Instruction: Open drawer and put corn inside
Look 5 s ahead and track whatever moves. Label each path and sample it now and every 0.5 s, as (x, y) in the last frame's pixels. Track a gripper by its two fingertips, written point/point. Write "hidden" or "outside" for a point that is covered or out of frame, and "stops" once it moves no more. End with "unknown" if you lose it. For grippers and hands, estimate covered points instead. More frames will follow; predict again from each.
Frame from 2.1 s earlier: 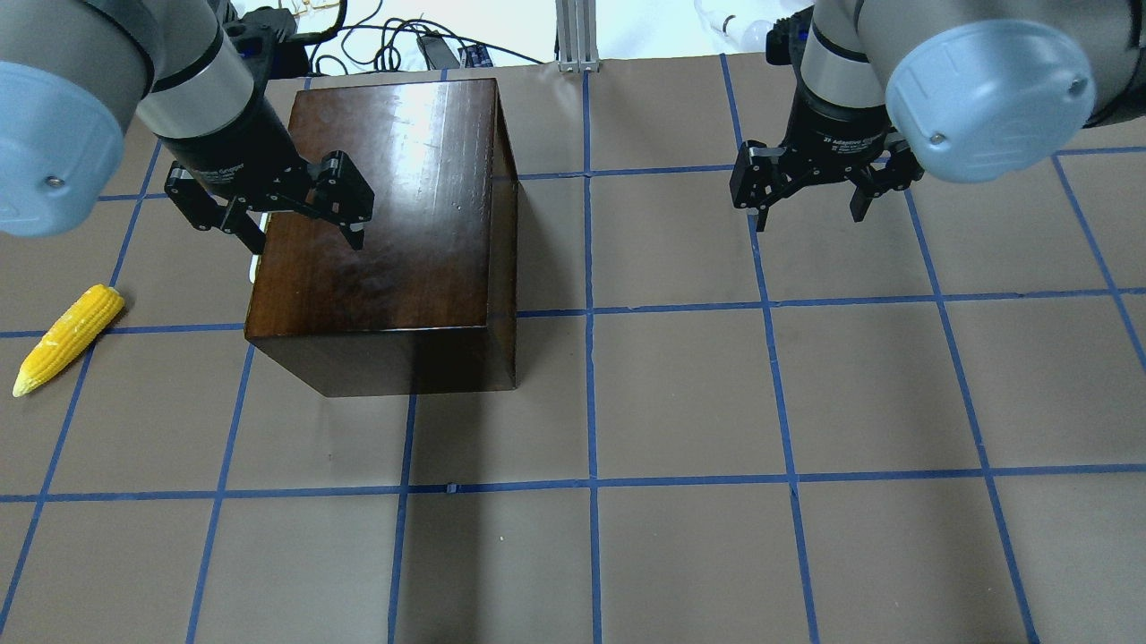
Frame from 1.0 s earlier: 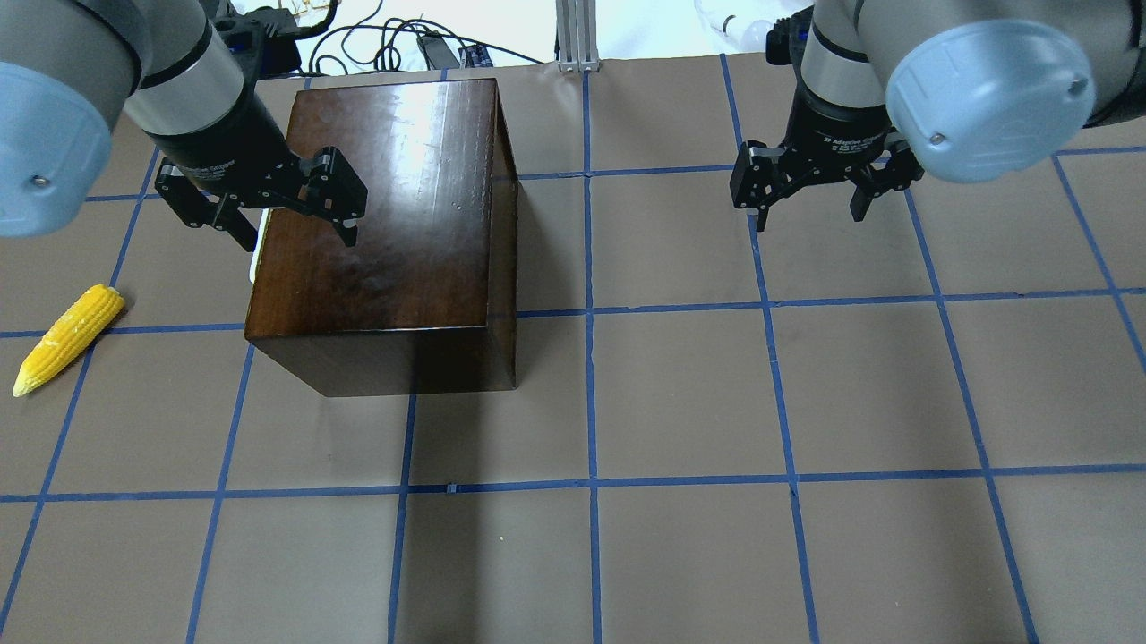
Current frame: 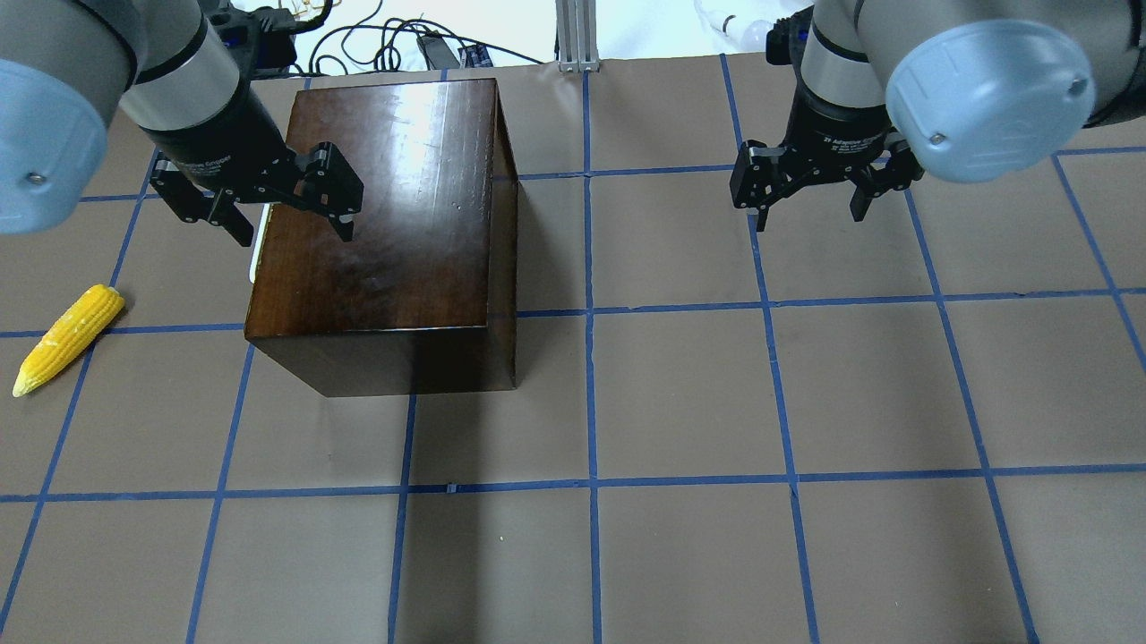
robot's left gripper: (255, 238)/(346, 232) (253, 236)/(344, 230) (252, 236)/(344, 229) (251, 237)/(343, 230) (250, 237)/(342, 229) (249, 235)/(341, 227) (231, 232)/(323, 224) (187, 211)/(278, 203) (122, 197)/(204, 191) (106, 194)/(174, 190) (150, 206)/(209, 201)

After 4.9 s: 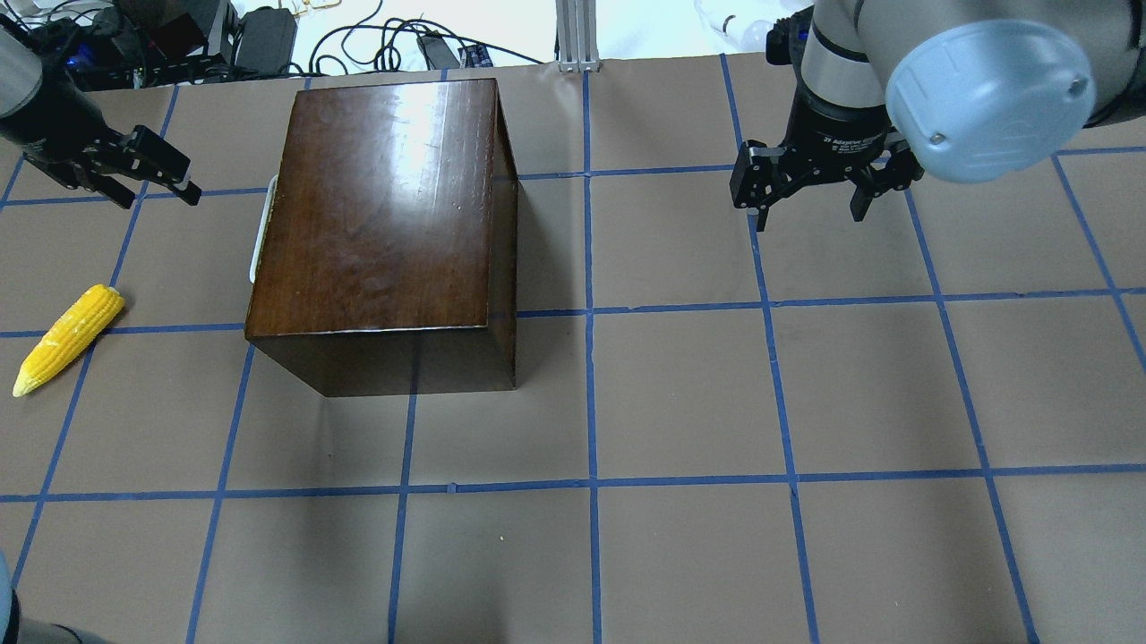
wooden drawer with white handle: (364, 233) (364, 233) (364, 233) (364, 233) (364, 233) (362, 233) (356, 233) (347, 233) (330, 235) (314, 236) (303, 236)
robot's left gripper: (137, 203)/(198, 199) (180, 214)/(232, 208) (198, 224)/(247, 218) (218, 228)/(264, 218) (229, 236)/(273, 225) (234, 242)/(277, 231) (236, 247)/(278, 236) (217, 248)/(259, 235) (204, 249)/(246, 236) (183, 255)/(226, 243) (171, 257)/(214, 246)

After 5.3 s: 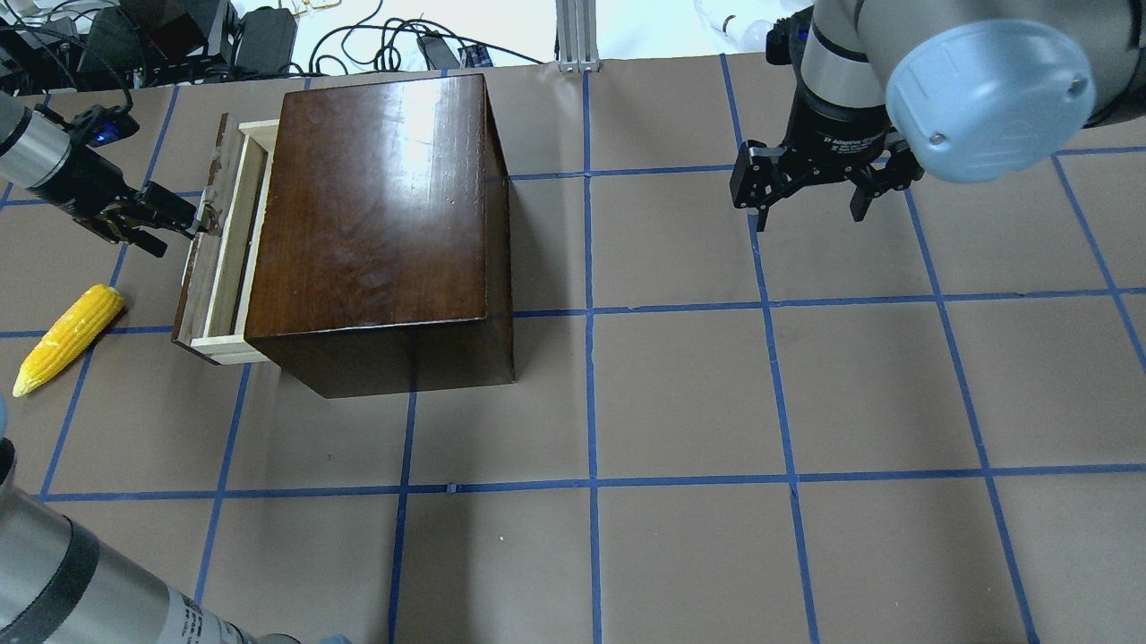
wooden drawer with white handle: (297, 236) (290, 235) (283, 235) (276, 234) (268, 236) (257, 237) stops
robot's left gripper: (166, 252)/(209, 242) (157, 245)/(201, 239) (149, 244)/(195, 239) (139, 239)/(186, 235) (131, 240)/(179, 237) (114, 242)/(163, 240) (99, 235)/(150, 233) (36, 238)/(89, 243) outside/(46, 271) (28, 279)/(67, 305) (50, 308)/(84, 337)

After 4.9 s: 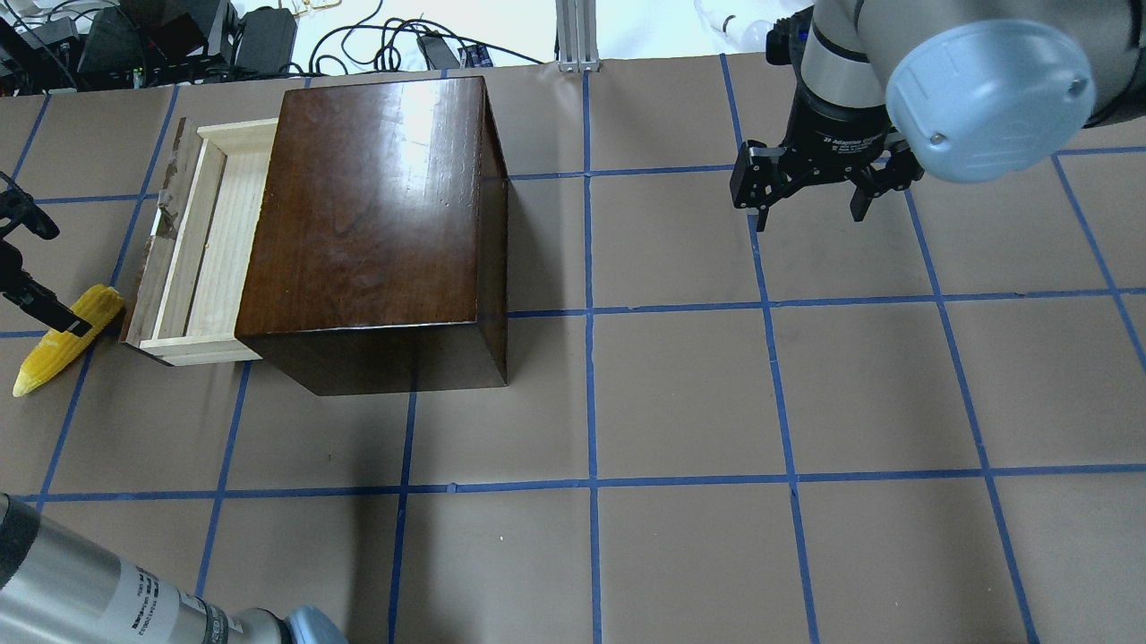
yellow corn cob: (70, 338) (70, 339) (70, 339) (67, 337) (48, 305) (32, 246) (53, 198) (121, 175) (177, 187) (209, 200) (224, 206)
robot's left gripper: (49, 301)/(84, 330) (40, 322)/(73, 352) (43, 327)/(74, 357) (56, 340)/(71, 354) (32, 309)/(46, 323) (2, 248)/(21, 258) (19, 200)/(37, 203) (114, 182)/(132, 180) (170, 201)/(187, 198) (201, 210)/(218, 207) (218, 218)/(231, 216)

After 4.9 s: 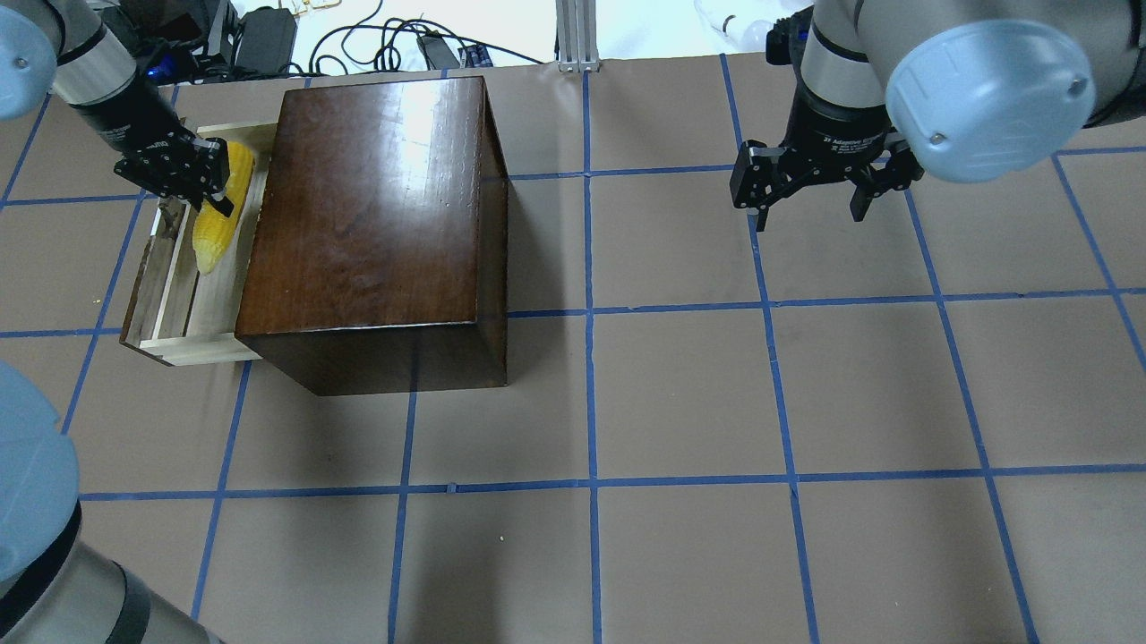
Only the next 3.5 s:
yellow corn cob: (222, 204) (228, 212) (234, 227) stops
robot's left gripper: (214, 215)/(229, 213) (219, 221)/(237, 218) (194, 213)/(247, 206) (161, 182)/(227, 175) (196, 151)/(272, 148) (273, 184)/(354, 185) (282, 230)/(365, 232) (284, 235)/(367, 237)

